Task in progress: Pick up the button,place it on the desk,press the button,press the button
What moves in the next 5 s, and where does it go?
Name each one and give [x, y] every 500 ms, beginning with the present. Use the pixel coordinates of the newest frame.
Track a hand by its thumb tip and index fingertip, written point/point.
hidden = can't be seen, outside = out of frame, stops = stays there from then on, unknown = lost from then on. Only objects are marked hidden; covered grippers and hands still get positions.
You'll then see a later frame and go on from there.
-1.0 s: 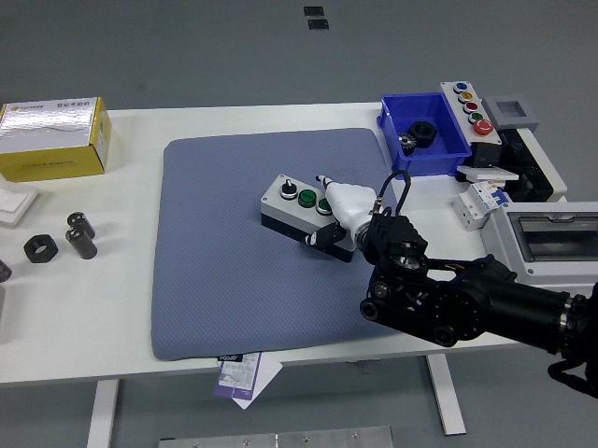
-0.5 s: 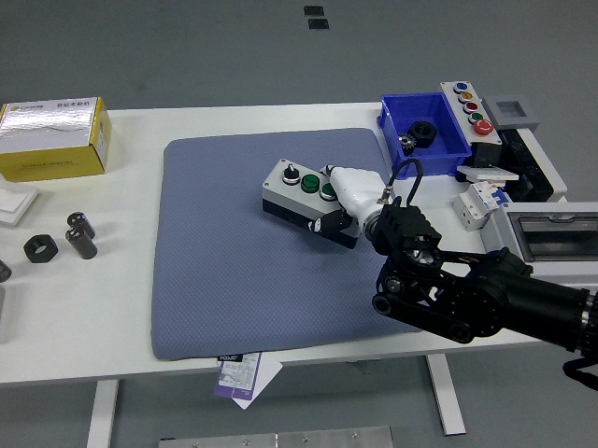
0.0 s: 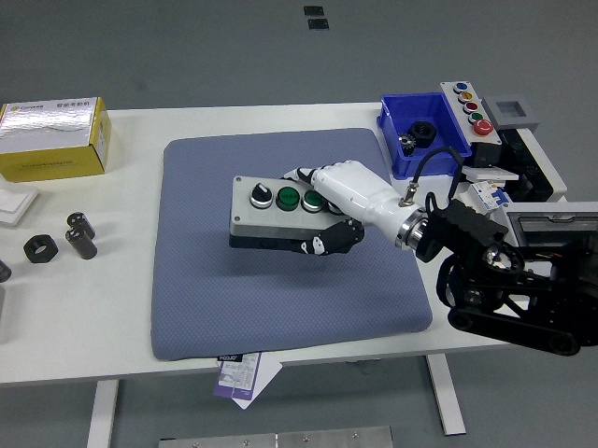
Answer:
grey push-button control box: [292, 215] [306, 254] [310, 265] [311, 270] [309, 269] stops
white five-fingered robot hand: [299, 247]/[284, 178] [311, 282]/[298, 219] [313, 291]/[302, 232] [313, 290]/[298, 238] [314, 283]/[298, 233] [309, 264]/[296, 220] [339, 209]/[318, 170] [380, 228]/[361, 196] [353, 260]/[329, 229] [356, 274]/[333, 243] [361, 279]/[340, 246]

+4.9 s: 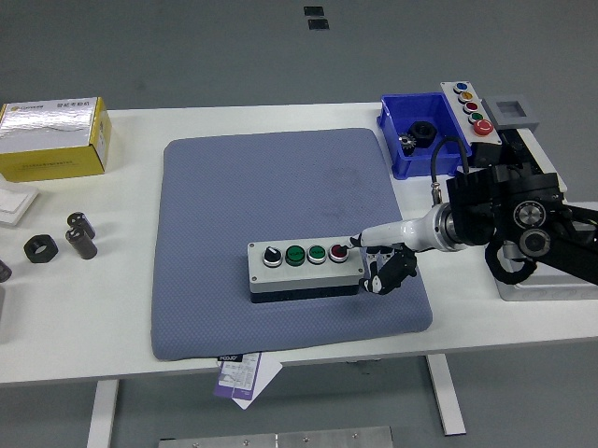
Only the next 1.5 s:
white five-fingered robot hand: [362, 283]/[340, 248] [361, 265]/[339, 239] [366, 200]/[351, 171] [380, 197]/[366, 162]

